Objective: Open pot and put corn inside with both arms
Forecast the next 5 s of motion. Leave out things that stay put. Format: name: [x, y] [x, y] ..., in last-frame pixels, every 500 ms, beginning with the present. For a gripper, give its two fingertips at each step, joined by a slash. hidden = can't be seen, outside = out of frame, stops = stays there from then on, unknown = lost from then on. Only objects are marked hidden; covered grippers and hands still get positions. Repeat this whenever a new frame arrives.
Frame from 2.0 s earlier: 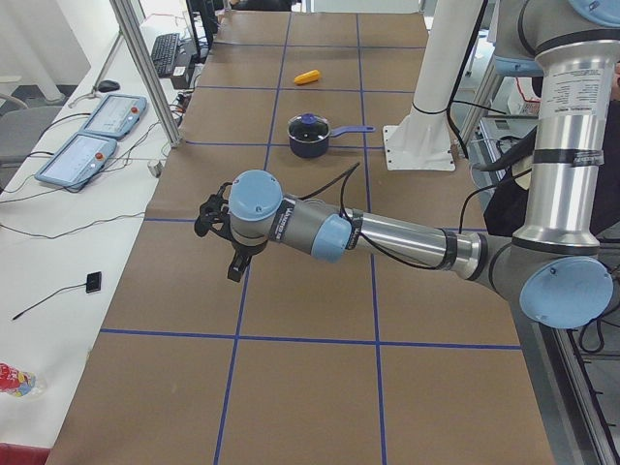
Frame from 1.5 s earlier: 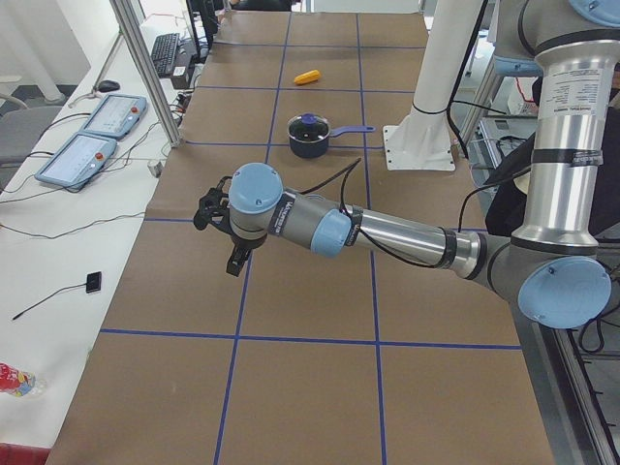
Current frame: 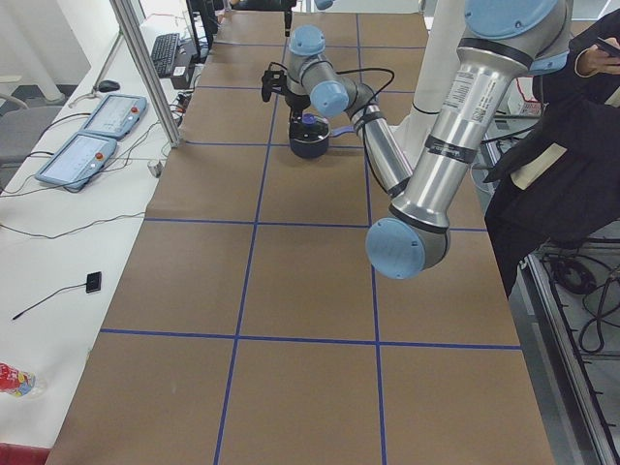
robot's left gripper: [291, 139]/[294, 116] [317, 118]/[318, 98] [315, 110]/[315, 92] [308, 108]/[308, 92] [305, 110]/[304, 95] [300, 114]/[300, 98] [297, 118]/[297, 103] [296, 122]/[296, 106] [302, 125]/[301, 110] [309, 128]/[309, 113] [309, 130]/[309, 117]
robot's right gripper: [288, 38]/[288, 31] [294, 59]/[291, 50] [298, 72]/[295, 62] [299, 84]/[295, 75] [302, 87]/[298, 77] [307, 83]/[303, 74] [308, 84]/[306, 79] [308, 83]/[306, 79] [306, 77]/[304, 73] [298, 71]/[296, 67] [295, 69]/[294, 65]

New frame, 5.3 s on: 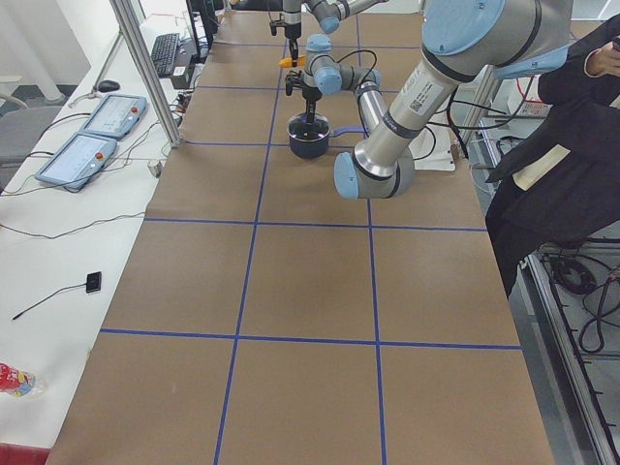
glass pot lid with blue knob: [309, 125] [303, 127] [289, 148] [271, 179] [263, 216] [259, 254] [271, 269] [278, 274] [280, 276] stops
yellow corn cob: [294, 62] [290, 62] [289, 64] [290, 68] [299, 80] [311, 97] [320, 110] [317, 116] [310, 118] [302, 120] [306, 130]
robot's left gripper: [308, 128]/[308, 117] [304, 125]/[305, 114] [288, 144]/[292, 132] [267, 177]/[274, 165] [249, 225]/[259, 212] [252, 261]/[262, 247] [268, 275]/[278, 260] [276, 279]/[286, 263] stops
robot's right gripper: [295, 69]/[294, 65] [293, 69]/[292, 65] [290, 69]/[289, 65] [290, 74]/[290, 70] [294, 83]/[295, 79] [311, 105]/[312, 100] [322, 121]/[323, 115] [317, 126]/[317, 120] [305, 128]/[307, 122] stops

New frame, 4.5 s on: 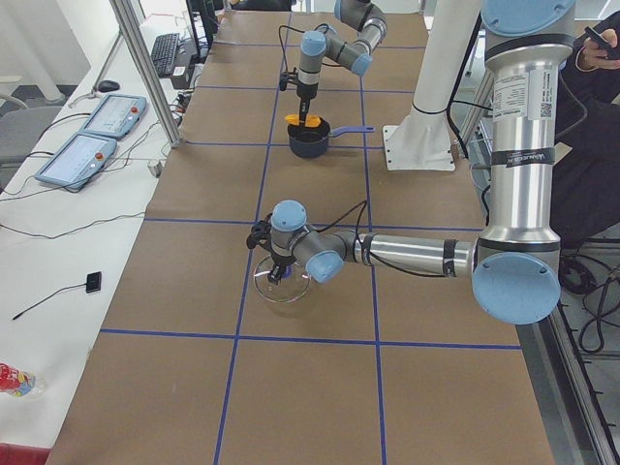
yellow corn cob: [302, 120] [306, 130] [310, 140] stops
robot's left gripper: [277, 281]/[287, 265] [277, 282]/[287, 267] [277, 282]/[287, 266] [276, 282]/[287, 264] [274, 276]/[289, 254] [257, 272]/[272, 249] [235, 287]/[253, 263] [206, 319]/[227, 291] [200, 331]/[221, 300] [203, 342]/[222, 309] [216, 342]/[235, 309]
robot's right gripper: [302, 128]/[303, 122] [302, 129]/[303, 123] [301, 130]/[303, 119] [300, 130]/[303, 117] [291, 118]/[294, 106] [270, 78]/[271, 68] [264, 49]/[264, 38] [273, 29]/[273, 20] [281, 19]/[281, 11] [282, 10]/[283, 2] [285, 5]/outside

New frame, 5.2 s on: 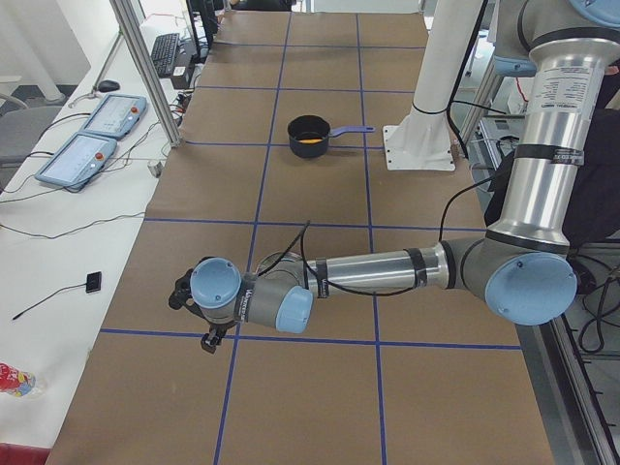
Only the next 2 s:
robot's left gripper: [218, 341]/[237, 309] [217, 340]/[236, 307] [215, 337]/[234, 305] [218, 338]/[237, 306] [240, 320]/[259, 288]
robot's right gripper: [285, 5]/outside [287, 5]/outside outside outside outside

